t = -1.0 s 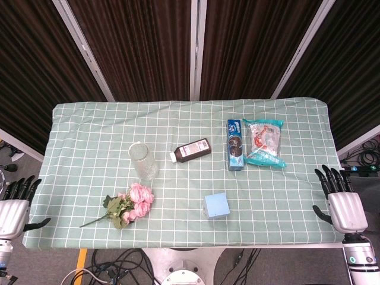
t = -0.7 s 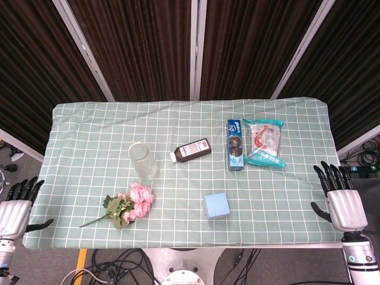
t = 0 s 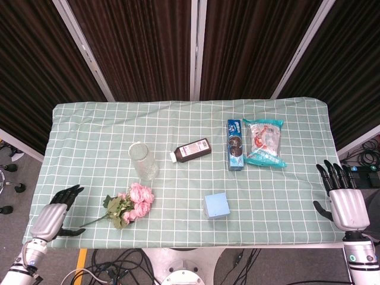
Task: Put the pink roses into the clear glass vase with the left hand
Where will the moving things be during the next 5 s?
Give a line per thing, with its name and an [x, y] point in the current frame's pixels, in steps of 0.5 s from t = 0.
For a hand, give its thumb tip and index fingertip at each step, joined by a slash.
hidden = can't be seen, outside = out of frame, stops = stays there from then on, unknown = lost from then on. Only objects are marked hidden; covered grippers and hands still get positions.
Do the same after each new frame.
pink rose bouquet: [127, 206] [127, 206] [127, 206] [127, 206] [127, 206] [126, 214] [117, 204] [98, 177] [93, 140] [118, 118] [112, 94]
left robot hand: [85, 229]/[84, 188] [114, 223]/[113, 183] [127, 226]/[127, 186] [138, 221]/[138, 182] [140, 218]/[137, 180] [138, 220]/[138, 194] [125, 209]/[126, 183] [102, 183]/[102, 156] [95, 152]/[95, 123] [117, 131]/[115, 100] [114, 105]/[96, 69]
right robot hand: [314, 201]/[316, 164] [316, 200]/[319, 163] [315, 199]/[319, 162] [318, 199]/[323, 163] [321, 199]/[326, 163] [322, 198]/[328, 163] [323, 198]/[329, 162] [324, 197]/[330, 161] [325, 197]/[332, 161] [328, 196]/[336, 161] [329, 196]/[338, 160]

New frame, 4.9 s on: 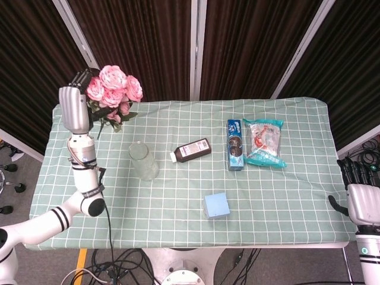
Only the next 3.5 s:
pink rose bouquet: [113, 97] [106, 83] [106, 88] [112, 105] [121, 119] [130, 129] [134, 132] [134, 132]
left robot hand: [113, 109]/[100, 72] [115, 89]/[81, 57] [116, 91]/[78, 64] [120, 107]/[86, 83] [127, 123]/[99, 96] [133, 138]/[109, 108] [117, 138]/[86, 104] [92, 132]/[49, 90]

